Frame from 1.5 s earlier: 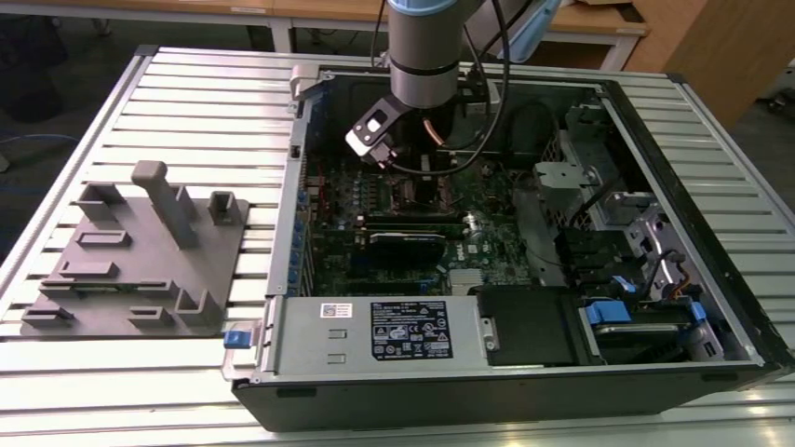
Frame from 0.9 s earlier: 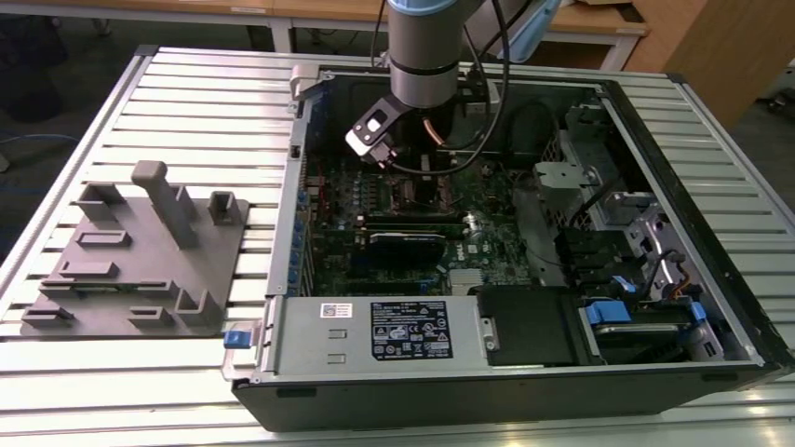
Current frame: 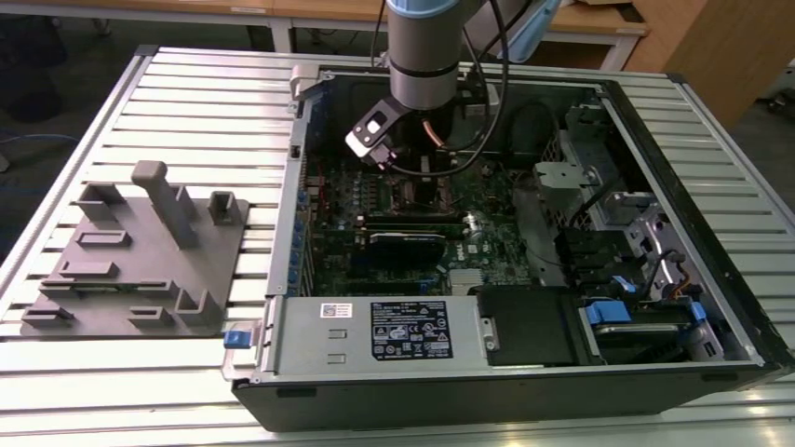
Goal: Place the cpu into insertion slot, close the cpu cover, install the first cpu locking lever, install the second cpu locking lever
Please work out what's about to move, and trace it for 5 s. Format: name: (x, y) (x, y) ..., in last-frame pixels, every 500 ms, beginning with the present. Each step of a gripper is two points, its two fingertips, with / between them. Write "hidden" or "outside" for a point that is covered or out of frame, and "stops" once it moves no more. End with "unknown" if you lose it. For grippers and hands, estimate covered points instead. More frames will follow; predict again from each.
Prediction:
gripper: (421, 211)/(419, 189) (421, 211)/(419, 189) (421, 211)/(419, 189) (422, 211)/(419, 189) (422, 212)/(418, 187) (422, 209)/(419, 184) (423, 205)/(420, 179) (423, 205)/(420, 179) (423, 203)/(420, 181) (422, 199)/(421, 187) (422, 195)/(421, 191)

